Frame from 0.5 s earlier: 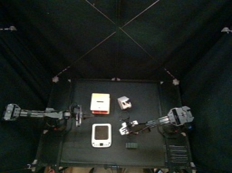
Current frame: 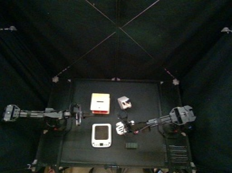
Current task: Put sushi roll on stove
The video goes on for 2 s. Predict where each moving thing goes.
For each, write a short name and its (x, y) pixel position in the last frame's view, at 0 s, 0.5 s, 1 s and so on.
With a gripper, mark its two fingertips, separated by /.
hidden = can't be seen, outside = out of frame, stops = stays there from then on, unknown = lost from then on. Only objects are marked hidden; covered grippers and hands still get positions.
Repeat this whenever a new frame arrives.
sushi roll: (119, 131) (112, 131) (107, 134) (108, 137) (108, 137)
right gripper: (119, 134)/(117, 129) (111, 134)/(111, 129) (107, 137)/(106, 132) (108, 139)/(107, 135) (108, 139)/(107, 135)

